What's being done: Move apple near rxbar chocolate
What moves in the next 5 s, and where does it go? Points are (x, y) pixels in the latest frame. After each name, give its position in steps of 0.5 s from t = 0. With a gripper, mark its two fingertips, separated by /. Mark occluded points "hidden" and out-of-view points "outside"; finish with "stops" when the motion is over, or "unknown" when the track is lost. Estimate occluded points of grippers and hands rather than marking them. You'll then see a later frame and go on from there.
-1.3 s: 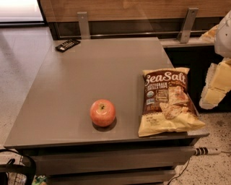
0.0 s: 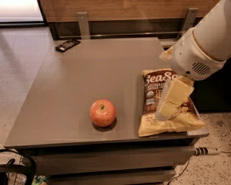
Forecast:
red apple: (103, 113) (103, 113) (103, 113) (103, 113) (103, 113) (103, 113) (103, 113) (102, 114) (101, 115) (107, 100) (116, 74)
robot gripper: (160, 118)/(160, 57) (139, 124)/(143, 66) (126, 125)/(132, 70) (119, 132)/(125, 76) (110, 140)/(118, 83) (103, 142)/(111, 86) (96, 131)/(102, 96) (94, 128)/(100, 99) (93, 129)/(98, 101) (100, 112)/(105, 87) (108, 83)/(113, 64)

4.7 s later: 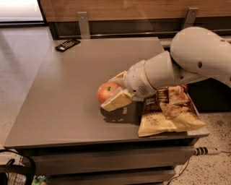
red apple: (110, 95) (119, 64) (118, 50) (111, 46) (105, 42) (100, 41) (95, 40) (88, 42) (79, 43) stops
robot gripper: (102, 107)/(108, 82) (110, 71)/(116, 54) (109, 57)/(114, 42) (102, 52)/(108, 39) (96, 47)/(101, 35) (91, 46)/(96, 35) (86, 44)/(91, 34) (81, 46)/(85, 37) (72, 47)/(76, 38) stops

